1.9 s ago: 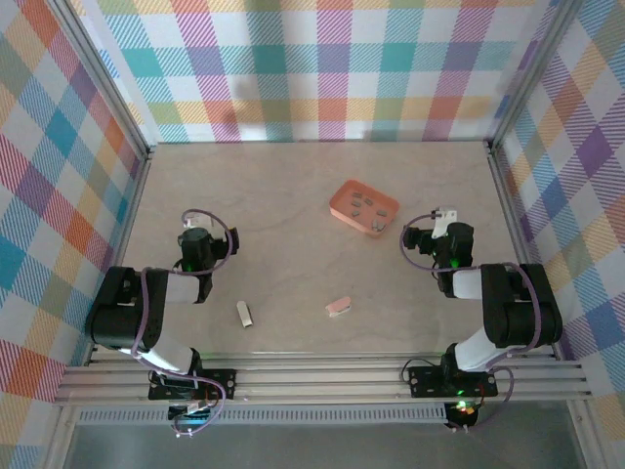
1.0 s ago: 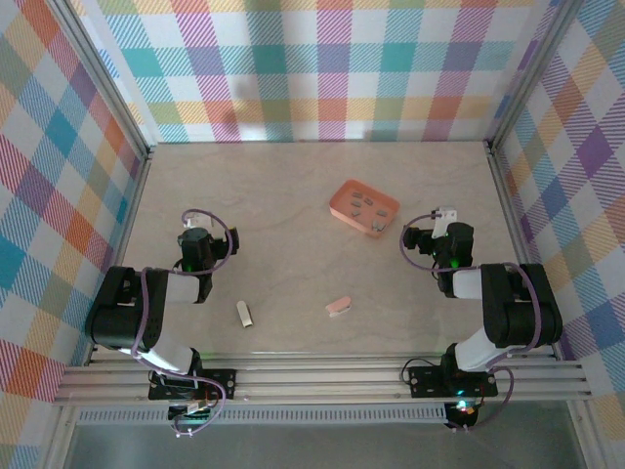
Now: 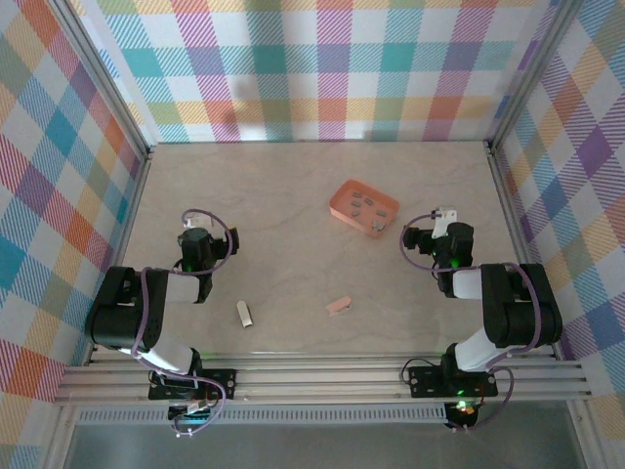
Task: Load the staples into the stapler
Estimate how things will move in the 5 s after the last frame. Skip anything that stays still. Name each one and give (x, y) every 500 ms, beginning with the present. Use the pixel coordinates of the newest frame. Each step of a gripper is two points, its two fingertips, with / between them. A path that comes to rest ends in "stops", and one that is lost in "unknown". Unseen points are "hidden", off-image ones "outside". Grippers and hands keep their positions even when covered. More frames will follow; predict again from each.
pink stapler: (338, 307) (338, 307) (338, 307) (338, 307) (338, 307) (337, 307) (335, 307) (334, 306) (333, 302) (326, 290) (319, 277)
robot's left gripper: (196, 234)/(228, 229) (196, 234)/(229, 230) (199, 221)/(231, 220) (237, 214)/(266, 217) (229, 240)/(257, 238) (229, 242)/(258, 239) (229, 243)/(258, 240) (229, 245)/(258, 242) (230, 244)/(259, 241) (230, 243)/(259, 240) (240, 212)/(268, 220)
robot's right gripper: (410, 225)/(442, 224) (410, 225)/(442, 224) (417, 212)/(449, 213) (405, 226)/(436, 240) (363, 279)/(396, 292) (327, 301)/(357, 313) (314, 293)/(339, 302) (328, 294)/(348, 298) (333, 294)/(347, 296) (337, 293)/(343, 294) (325, 268)/(330, 266)

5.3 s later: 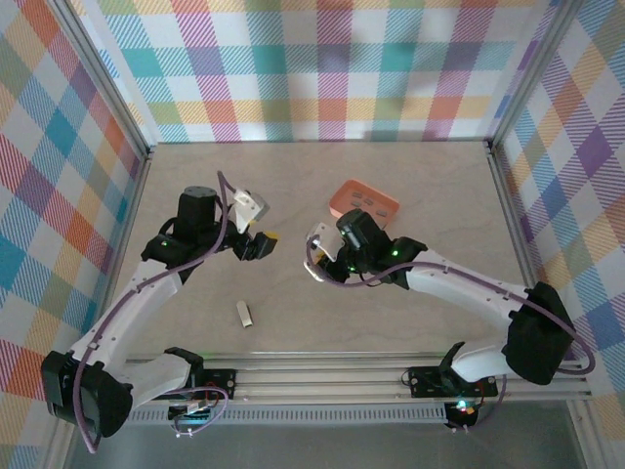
pink stapler: (314, 270) (305, 274) (296, 269) (295, 267) (288, 262) (286, 259) (284, 258) (283, 259) (283, 259) (285, 258) (295, 252)
robot's left gripper: (261, 218)/(277, 236) (288, 252)/(289, 276) (294, 260)/(294, 278) (292, 264)/(292, 271) (286, 257)/(287, 263) (283, 255)/(284, 261) stops
robot's right gripper: (314, 266)/(317, 261) (306, 273)/(306, 267) (298, 268)/(298, 261) (298, 270)/(299, 255) (300, 256)/(315, 240) (304, 256)/(321, 250) (303, 257)/(322, 255) (294, 253)/(313, 253) (286, 253)/(304, 253) (293, 253)/(310, 255) (336, 258)/(352, 264)

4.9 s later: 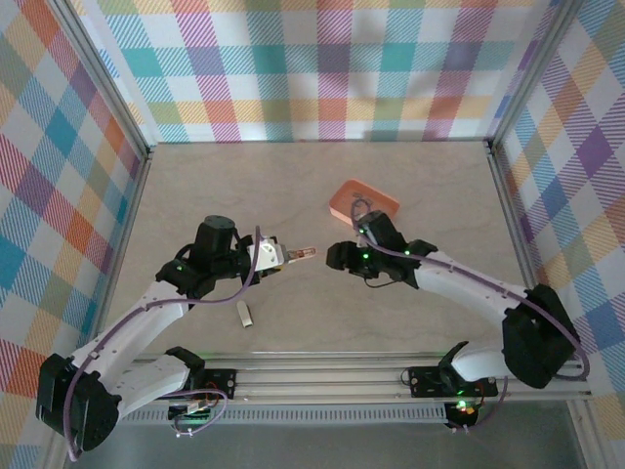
pink stapler: (294, 255) (299, 239) (301, 234) (303, 230) (303, 231) (304, 231) (308, 229) (315, 230) (329, 236) (337, 243) (335, 248)
robot's left gripper: (281, 254)/(283, 261) (284, 240)/(286, 246) (285, 232)/(289, 238) (288, 231)/(291, 237) (290, 233)/(293, 239) (293, 232)/(296, 237) (295, 230)/(298, 236) (296, 230)/(301, 240) (290, 217)/(304, 237) (294, 214)/(311, 233) (304, 217)/(321, 235)
robot's right gripper: (329, 259)/(345, 264) (333, 244)/(348, 249) (330, 237)/(343, 238) (320, 233)/(334, 231) (312, 233)/(328, 230) (313, 221)/(326, 223) (320, 210)/(325, 213) (328, 212)/(331, 214) (341, 214)/(346, 215) (344, 220)/(349, 219) (340, 224)/(345, 223)

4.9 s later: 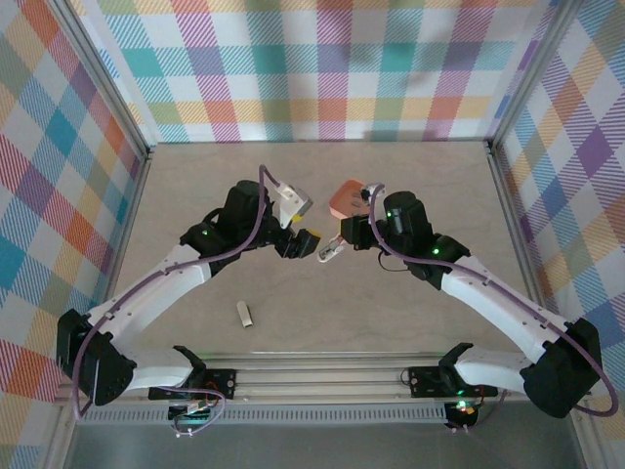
pink stapler: (336, 247) (332, 250) (331, 247) (331, 241) (328, 236) (319, 234) (313, 243) (307, 255) (308, 261) (310, 262) (328, 263)
robot's left gripper: (303, 218)/(320, 237) (309, 217)/(327, 233) (322, 232)/(335, 249) (324, 236)/(335, 250) (329, 239)/(334, 245) (318, 239)/(324, 243) (304, 241)/(311, 242) (302, 248)/(310, 248) (304, 252)/(311, 252) stops
robot's right gripper: (340, 223)/(345, 222) (336, 226)/(341, 225) (337, 223)/(341, 223) (334, 219)/(338, 219) (334, 219)/(339, 219) (340, 218)/(359, 218) (353, 231)/(373, 233) (358, 236)/(377, 238) stops

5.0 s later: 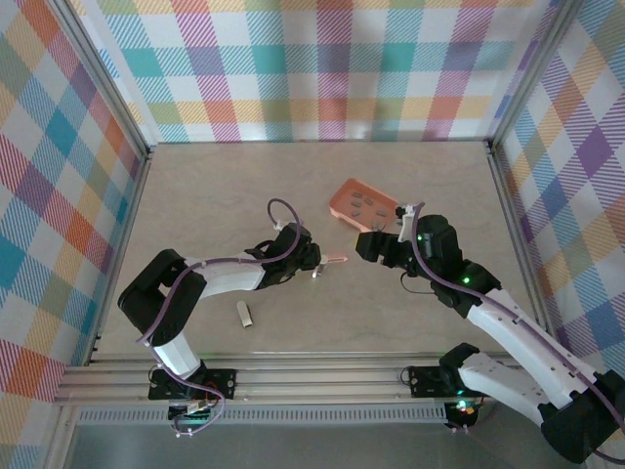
pink stapler: (328, 263) (328, 263) (328, 264) (331, 262) (339, 265) (342, 258) (343, 257) (341, 259) (323, 270) stops
robot's left gripper: (301, 254)/(315, 253) (303, 254)/(318, 253) (314, 264)/(329, 265) (322, 267)/(327, 269) (328, 273)/(332, 273) (337, 263)/(340, 263) (337, 262)/(341, 261) (311, 252)/(329, 250) (240, 269)/(265, 257) (219, 299)/(245, 283) (226, 308)/(250, 293)
robot's right gripper: (357, 238)/(377, 240) (357, 241)/(377, 243) (357, 244)/(376, 248) (357, 244)/(377, 248) (358, 242)/(377, 250) (349, 244)/(366, 255) (345, 240)/(351, 245) (344, 243)/(349, 245) (322, 254)/(329, 254) (318, 257)/(325, 257) (318, 260)/(325, 260)

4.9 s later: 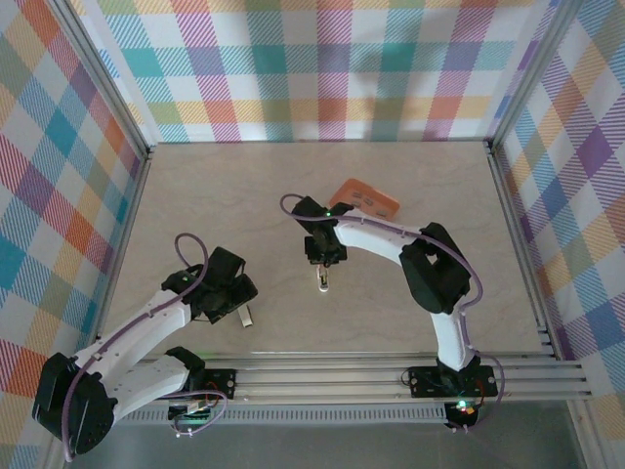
beige stapler: (244, 314) (244, 314) (244, 314) (244, 314) (261, 282) (280, 273) (289, 274) (291, 276) (296, 272) stops
robot's left gripper: (224, 308)/(248, 292) (233, 310)/(254, 297) (235, 312)/(253, 301) (239, 311)/(246, 308) (250, 278)/(256, 277) (280, 261)/(283, 266) (286, 270)/(288, 278) (288, 272)/(289, 279) (291, 268)/(292, 275) stops
robot's right gripper: (318, 260)/(325, 259) (322, 262)/(330, 261) (319, 257)/(339, 256) (322, 247)/(343, 247) (318, 237)/(341, 234) (298, 249)/(316, 245) (300, 271)/(316, 269) (299, 274)/(314, 273) (321, 280)/(335, 283) (318, 268)/(333, 269) (306, 268)/(319, 268)

